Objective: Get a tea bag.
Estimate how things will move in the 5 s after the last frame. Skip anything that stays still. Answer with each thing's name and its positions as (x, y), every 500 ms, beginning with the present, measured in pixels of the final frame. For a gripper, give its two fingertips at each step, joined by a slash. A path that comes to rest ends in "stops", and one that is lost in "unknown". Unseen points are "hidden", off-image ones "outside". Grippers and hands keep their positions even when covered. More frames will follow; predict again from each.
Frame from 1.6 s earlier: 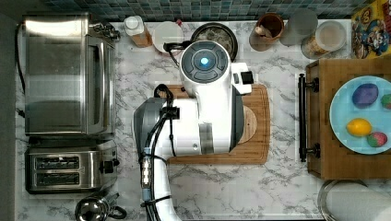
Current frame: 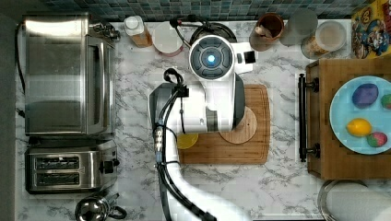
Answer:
gripper: (217, 70)/(205, 61) (223, 66)/(200, 50) (221, 51)/(197, 35) (221, 47)/(197, 32) (222, 45)/(201, 32) (215, 47)/(209, 44) (211, 40)/(207, 37) (214, 32)/(209, 28) (216, 42)/(211, 38) (210, 66)/(204, 62) (203, 96)/(197, 94)

